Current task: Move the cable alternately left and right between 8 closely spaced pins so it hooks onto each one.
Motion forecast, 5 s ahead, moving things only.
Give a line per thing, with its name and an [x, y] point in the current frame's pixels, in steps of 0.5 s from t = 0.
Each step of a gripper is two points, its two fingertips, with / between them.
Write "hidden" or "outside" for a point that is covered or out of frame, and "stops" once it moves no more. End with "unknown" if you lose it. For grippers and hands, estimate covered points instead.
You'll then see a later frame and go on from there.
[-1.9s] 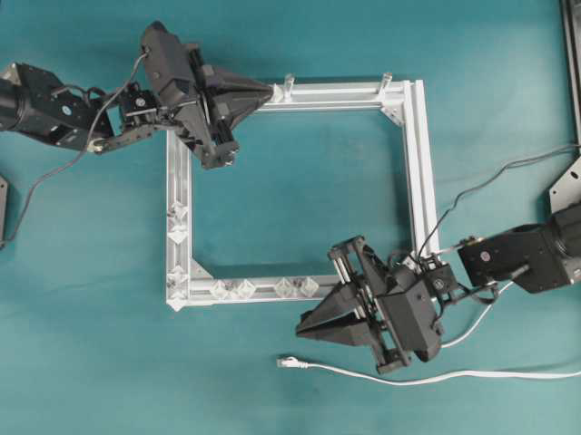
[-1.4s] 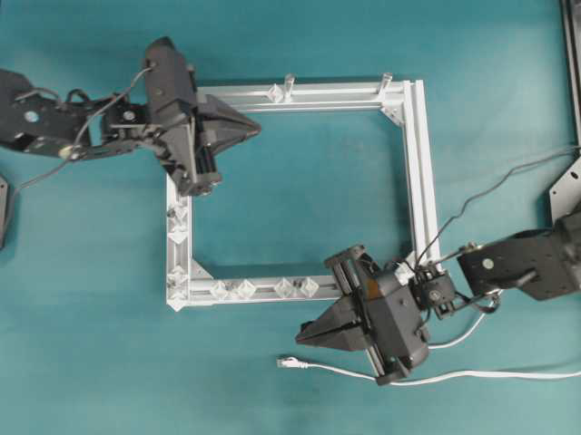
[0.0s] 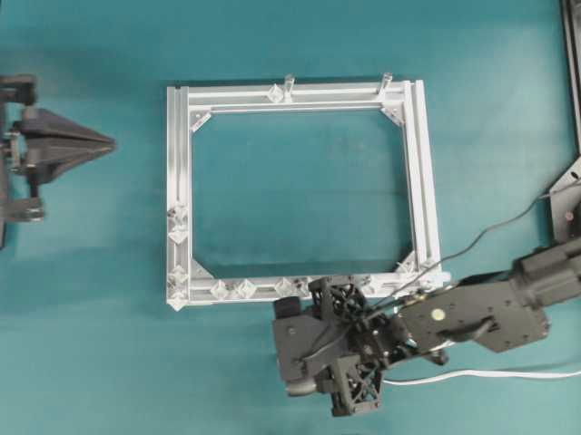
white cable: [450, 374] [450, 374] [450, 374] [450, 375] [453, 379] [465, 381] [480, 373] [483, 362] [474, 353] [468, 349] [468, 348]
robot's left gripper: [92, 128]/[93, 135] [30, 141]/[30, 147] [40, 144]/[41, 150] stops
robot's right gripper: [293, 375]/[291, 337] [279, 377]/[281, 340] [276, 377]/[279, 341] [279, 365]/[280, 353] [279, 372]/[281, 360] [289, 365]/[294, 353] [333, 347]/[341, 337] [380, 305]/[390, 299] [380, 279]/[391, 276] [381, 268]/[392, 264] [381, 268]/[392, 264]

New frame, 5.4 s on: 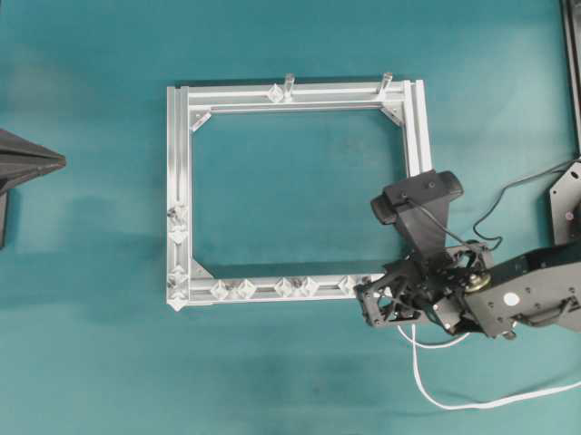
white cable: [468, 348] [466, 341] [464, 335] [459, 332] [457, 331] [459, 332] [461, 332] [461, 332] [461, 332] [460, 328] [457, 323]
robot's right gripper: [381, 267]/[393, 265] [377, 245]/[388, 243] [368, 209]/[379, 207] [336, 200]/[348, 198] [302, 215]/[313, 213] [309, 249]/[320, 247] [311, 265]/[322, 263] [311, 267]/[323, 265] [312, 266]/[324, 264] [315, 281]/[327, 279] [305, 316]/[317, 314]

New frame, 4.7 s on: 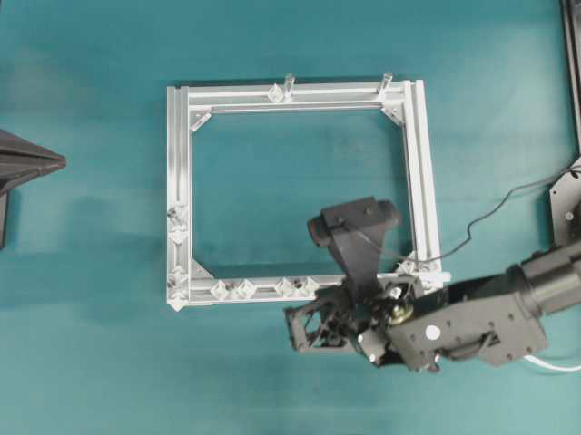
white cable: [459, 326] [456, 321] [451, 317] [449, 316] [451, 316] [452, 316] [453, 316] [453, 316] [450, 315] [444, 313] [439, 312]
robot's right gripper: [314, 296]/[326, 294] [300, 320]/[312, 318] [275, 327]/[287, 325] [257, 320]/[269, 319] [248, 285]/[260, 284] [251, 271]/[264, 269] [251, 270]/[263, 269] [251, 270]/[263, 269] [250, 251]/[262, 250] [240, 210]/[252, 209] [221, 212]/[232, 210]

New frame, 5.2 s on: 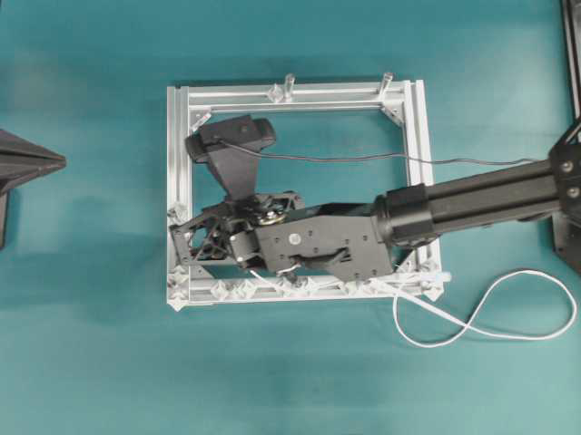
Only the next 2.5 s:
robot's right gripper: [205, 212]/[217, 211] [194, 218]/[206, 216] [182, 247]/[194, 245] [178, 273]/[190, 270] [178, 274]/[190, 271] [179, 281]/[191, 277]

